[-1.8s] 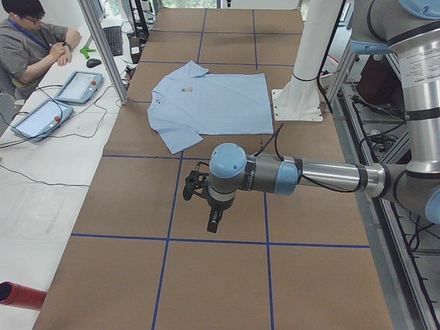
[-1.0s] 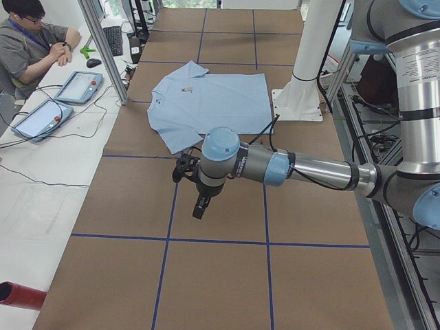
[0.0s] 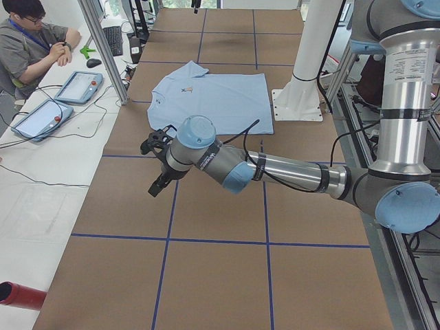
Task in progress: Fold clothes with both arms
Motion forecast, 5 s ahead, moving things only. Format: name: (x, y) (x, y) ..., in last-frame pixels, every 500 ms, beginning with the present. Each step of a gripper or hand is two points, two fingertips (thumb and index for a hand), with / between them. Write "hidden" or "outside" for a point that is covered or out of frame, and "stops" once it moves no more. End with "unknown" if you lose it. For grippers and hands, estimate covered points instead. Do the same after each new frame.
human hand on the left: (62, 44)/(65, 49) (62, 44)/(65, 49) (61, 44)/(65, 49) (61, 44)/(65, 49) (61, 44)/(65, 49) (62, 43)/(65, 48) (62, 43)/(66, 47) (58, 40)/(63, 44) (48, 32)/(53, 37) (40, 28)/(46, 33) (35, 26)/(43, 32)
human hand on the right: (58, 59)/(60, 66) (58, 59)/(60, 66) (58, 59)/(60, 66) (58, 59)/(60, 66) (58, 59)/(60, 66) (58, 59)/(60, 66) (58, 59)/(60, 66) (57, 59)/(59, 65) (55, 57)/(58, 63) (48, 47)/(50, 52) (38, 28)/(35, 31)
robot's right gripper: (196, 16)/(193, 11) (189, 41)/(189, 35) (189, 56)/(189, 52) (191, 63)/(191, 58) (192, 64)/(192, 61) (192, 65)/(192, 64) (189, 64)/(189, 64) (188, 67)/(188, 67) (189, 78)/(189, 78) (187, 84)/(188, 83) (181, 85)/(184, 79)

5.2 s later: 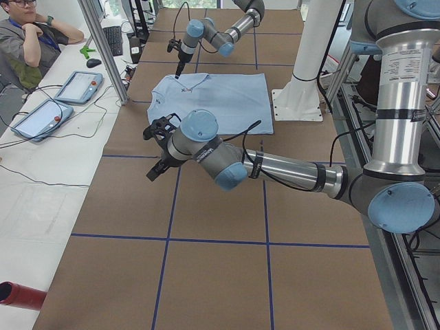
human hand on the left: (33, 25)/(41, 32) (22, 29)/(37, 33) (20, 29)/(36, 32) (20, 30)/(34, 31) stops
robot's left gripper: (152, 177)/(171, 161) (158, 156)/(169, 140) (162, 150)/(167, 136) (169, 151)/(172, 140) (168, 154)/(171, 144) (173, 154)/(175, 146) (174, 152)/(175, 147) (174, 144)/(175, 144) (177, 124)/(177, 124) (181, 113)/(181, 113) (182, 112)/(182, 111)
robot's right gripper: (177, 80)/(181, 71) (170, 53)/(171, 45) (173, 32)/(172, 26) stops

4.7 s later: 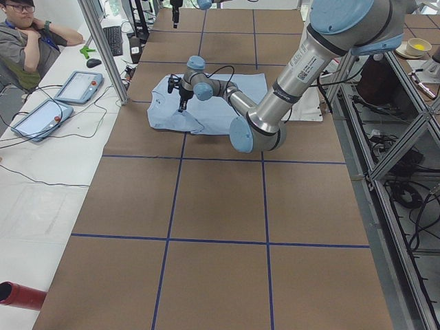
robot's left gripper: (181, 112)/(181, 112) (182, 112)/(182, 110) (190, 110)/(193, 99) (210, 111)/(213, 97) (240, 119)/(240, 105) (265, 129)/(263, 118) (270, 134)/(268, 125) (271, 134)/(269, 126) (271, 133)/(270, 127) stops
robot's right gripper: (176, 30)/(174, 23) (176, 31)/(175, 25) (189, 41)/(188, 34) (218, 53)/(219, 47) (244, 62)/(246, 58) (251, 66)/(253, 62) stops

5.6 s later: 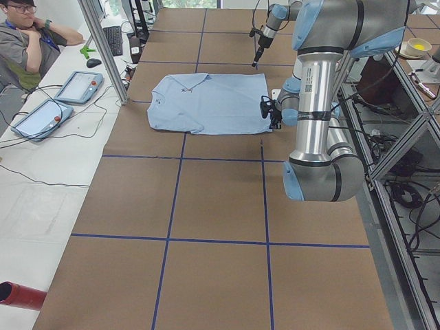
robot's left gripper: (271, 128)/(271, 128) (269, 119)/(269, 119) (270, 115)/(270, 115) (270, 114)/(270, 114) stops
robot's right gripper: (253, 68)/(255, 64) (257, 70)/(259, 67) (258, 74)/(260, 71) (259, 76)/(261, 72) (260, 76)/(261, 73) (260, 77)/(261, 74) (261, 77)/(261, 77) (260, 73)/(260, 73) (260, 70)/(260, 70) (262, 78)/(263, 73) (262, 78)/(263, 74)

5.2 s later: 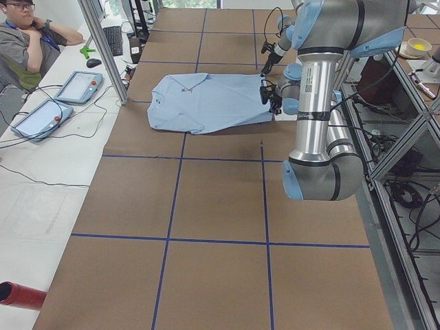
light blue T-shirt: (210, 102) (210, 102) (210, 102) (211, 100) (212, 98) (211, 97) (205, 100) (199, 102) stops
human hand on the left: (20, 30)/(32, 30) (20, 30)/(32, 30) (20, 30)/(32, 30) (20, 30)/(32, 30) (20, 30)/(32, 30) (20, 30)/(31, 30) (18, 30)/(29, 30) (17, 31)/(26, 30) (31, 29)/(38, 31) (44, 29)/(50, 34) (51, 33)/(57, 38)
human hand on the right: (32, 23)/(27, 26) (32, 23)/(27, 26) (32, 23)/(27, 26) (32, 23)/(27, 26) (32, 23)/(27, 26) (33, 22)/(28, 24) (38, 18)/(33, 18) (43, 14)/(38, 12) (48, 33)/(48, 36) (53, 51)/(58, 57) (56, 55)/(62, 61)
robot's left gripper: (271, 111)/(271, 111) (271, 110)/(270, 110) (271, 109)/(271, 109) (271, 109)/(271, 109) (272, 99)/(272, 99) (271, 78)/(271, 77) (240, 77)/(240, 77) (205, 94)/(205, 94) (183, 113)/(183, 113) (176, 125)/(176, 125) (175, 129)/(175, 129)
robot's right gripper: (261, 78)/(262, 74) (261, 77)/(262, 75) (261, 77)/(261, 75) (261, 75)/(261, 75) (260, 60)/(260, 60) (256, 43)/(256, 42) (236, 38)/(236, 38) (205, 46)/(205, 46) (184, 60)/(184, 60) (182, 69)/(182, 69) (184, 72)/(184, 72)

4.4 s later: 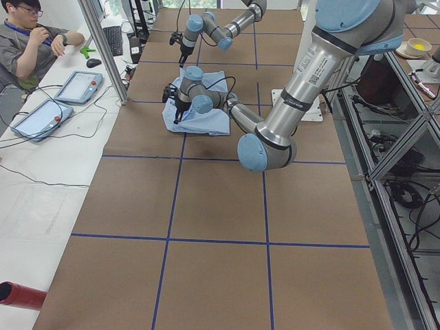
light blue T-shirt: (197, 104) (197, 104) (197, 104) (197, 104) (197, 104) (197, 104) (197, 104) (197, 104) (195, 106) (189, 113) (184, 119)
human hand on the left: (43, 28)/(48, 33) (49, 32)/(55, 37) (56, 37)/(62, 41) (60, 40)/(67, 44) stops
human hand on the right: (53, 50)/(57, 56) (55, 54)/(61, 60) (57, 58)/(65, 64) (59, 61)/(67, 67) stops
robot's left gripper: (176, 124)/(176, 123) (175, 129)/(175, 128) (175, 129)/(175, 129) (176, 127)/(179, 120) (204, 127)/(208, 114) (221, 132)/(224, 119) (224, 136)/(225, 125) (225, 132)/(225, 129) (225, 128)/(225, 128) (198, 141)/(198, 141) (152, 148)/(152, 147)

